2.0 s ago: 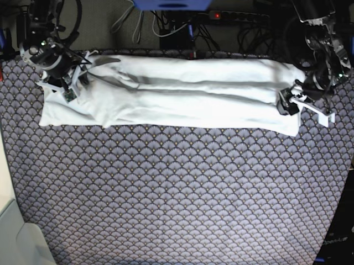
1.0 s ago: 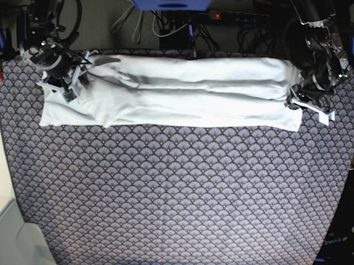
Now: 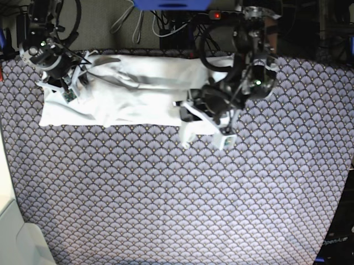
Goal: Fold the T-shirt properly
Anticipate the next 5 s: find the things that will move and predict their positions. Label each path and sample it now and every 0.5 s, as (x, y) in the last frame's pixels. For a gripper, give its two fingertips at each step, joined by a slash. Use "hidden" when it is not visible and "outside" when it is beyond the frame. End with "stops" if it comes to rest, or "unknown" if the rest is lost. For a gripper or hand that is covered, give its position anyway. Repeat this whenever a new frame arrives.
white T-shirt: (143, 93) (138, 93) (133, 93) stops
robot's left gripper: (186, 117)/(182, 117) (160, 115)/(155, 116) (146, 122)/(142, 122) (148, 119)/(136, 119) (152, 123)/(141, 123) (194, 113)/(177, 115) (196, 112)/(171, 116) (196, 113)/(171, 116) (196, 116)/(170, 119) (195, 117)/(169, 120) (196, 120)/(169, 123)
robot's right gripper: (86, 82)/(77, 87) (85, 82)/(75, 88) (85, 82)/(75, 88) (83, 82)/(73, 88) (82, 82)/(73, 88) (73, 88)/(58, 96) (60, 89)/(44, 96) (65, 96)/(46, 101) (53, 95)/(31, 97) (56, 93)/(35, 96) (47, 108)/(24, 111)

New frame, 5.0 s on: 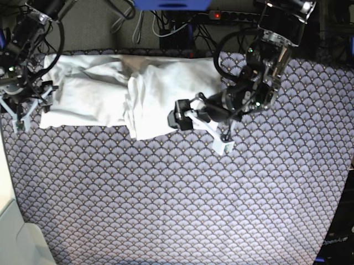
white T-shirt: (132, 94) (132, 94) (132, 94) (132, 94) (132, 94) (132, 94) (134, 94) (139, 94) (145, 95) (159, 97) (171, 97)
robot's left gripper: (196, 120)/(169, 123) (196, 120)/(169, 123) (196, 120)/(170, 123) (196, 120)/(170, 122) (196, 120)/(170, 122) (196, 119)/(170, 122) (196, 120)/(170, 123) (212, 131)/(186, 136) (251, 114)/(227, 123) (255, 110)/(232, 120) (257, 110)/(233, 119)
robot's right gripper: (47, 108)/(24, 111) (46, 102)/(23, 105) (62, 94)/(40, 96) (64, 90)/(43, 91) (69, 89)/(49, 89) (70, 88)/(60, 88) (67, 89)/(64, 90) (70, 95)/(67, 96) (96, 100)/(93, 101) (132, 104)/(129, 106) (168, 100)/(166, 103)

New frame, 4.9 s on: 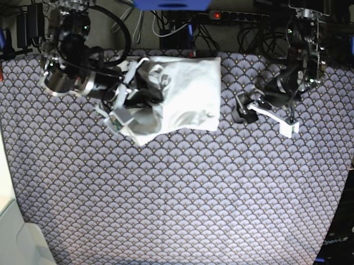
white T-shirt: (169, 97) (176, 97) (177, 96) (179, 96) (180, 96) (180, 96) (180, 96) (181, 93) stops
robot's left gripper: (256, 111)/(233, 120) (260, 112)/(236, 121) (270, 105)/(246, 114) (279, 99)/(257, 109) (282, 95)/(259, 104) (294, 84)/(272, 94) (284, 91)/(279, 93) (277, 87)/(274, 89) (281, 87)/(278, 89) (297, 82)/(294, 83) (270, 89)/(267, 90)
robot's right gripper: (162, 99)/(160, 101) (188, 93)/(186, 96) (198, 92)/(196, 95) (205, 97)/(203, 100) (221, 96)/(212, 112) (189, 103)/(184, 111) (140, 105)/(138, 107) (186, 81)/(184, 84) (207, 66)/(205, 69) (212, 74)/(211, 77) (217, 79)/(216, 83)

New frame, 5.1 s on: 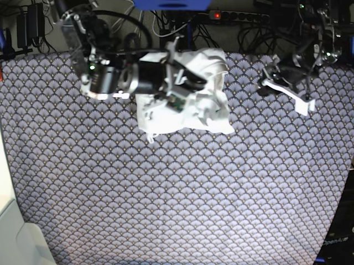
white T-shirt: (181, 92) (181, 92) (181, 92) (180, 92) (178, 92) (179, 95) (181, 112) (175, 121) (165, 134) (153, 135) (144, 131)
robot's left gripper: (260, 92)/(256, 93) (246, 103)/(223, 114) (231, 95)/(205, 103) (225, 97)/(197, 103) (219, 100)/(193, 104) (207, 98)/(199, 99) (214, 126)/(209, 126) (190, 137)/(186, 133) (170, 160)/(168, 154) (146, 161)/(145, 155) (136, 156)/(136, 150)
robot's right gripper: (203, 82)/(202, 85) (179, 79)/(178, 83) (177, 82)/(175, 85) (162, 95)/(160, 98) (162, 99)/(160, 102) (159, 101)/(157, 104) (151, 100)/(149, 103) (110, 107)/(108, 109) (97, 105)/(95, 107) (96, 100)/(94, 102) (96, 102)/(94, 104)

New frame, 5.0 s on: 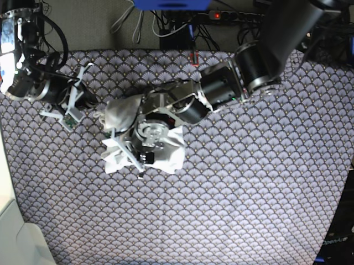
robot's left gripper: (136, 156)/(136, 150) (135, 171)/(139, 145) (126, 178)/(131, 147) (133, 196)/(136, 164) (128, 194)/(130, 162) (140, 191)/(139, 159) (146, 192)/(142, 160) (146, 191)/(143, 159) (154, 199)/(145, 167) (170, 221)/(148, 193) (245, 228)/(211, 221)
robot's right gripper: (96, 102)/(94, 104) (96, 102)/(94, 104) (96, 102)/(94, 104) (99, 101)/(97, 103) (99, 101)/(97, 103) (102, 112)/(100, 115) (118, 120)/(115, 122) (123, 119)/(121, 121) (134, 106)/(132, 108) (134, 106)/(132, 107) (118, 114)/(116, 116)

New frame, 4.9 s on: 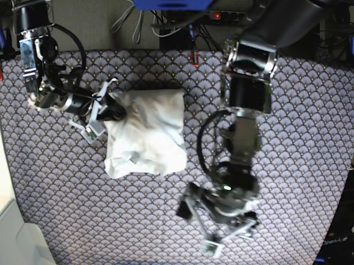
robot's left gripper: (226, 232)/(190, 219) (255, 163)/(254, 163) (286, 129)/(286, 129) (299, 124)/(299, 124) (301, 124)/(301, 124) (315, 86)/(315, 86) (303, 40)/(303, 40) (289, 20)/(289, 20) (274, 7)/(274, 7) (261, 12)/(261, 12) (253, 15)/(253, 15)
robot's right gripper: (124, 114)/(122, 116) (100, 135)/(97, 137) (137, 139)/(135, 141) (127, 130)/(125, 131) (122, 130)/(119, 132) (66, 83)/(65, 84) (53, 34)/(53, 35) (63, 11)/(62, 11) outside outside (106, 2)/(105, 2)

